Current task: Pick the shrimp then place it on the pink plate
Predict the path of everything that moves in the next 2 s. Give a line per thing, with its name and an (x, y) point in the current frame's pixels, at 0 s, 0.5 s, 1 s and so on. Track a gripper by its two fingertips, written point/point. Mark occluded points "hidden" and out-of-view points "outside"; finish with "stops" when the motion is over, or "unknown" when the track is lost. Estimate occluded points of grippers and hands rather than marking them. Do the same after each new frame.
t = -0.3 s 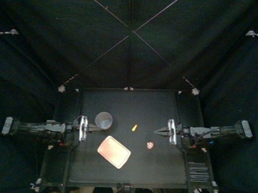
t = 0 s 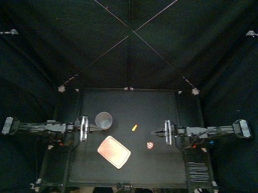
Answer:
right gripper: (151, 133)/(151, 133) (147, 123)/(147, 124) (140, 123)/(141, 127) (134, 123)/(135, 130) (130, 123)/(132, 132)

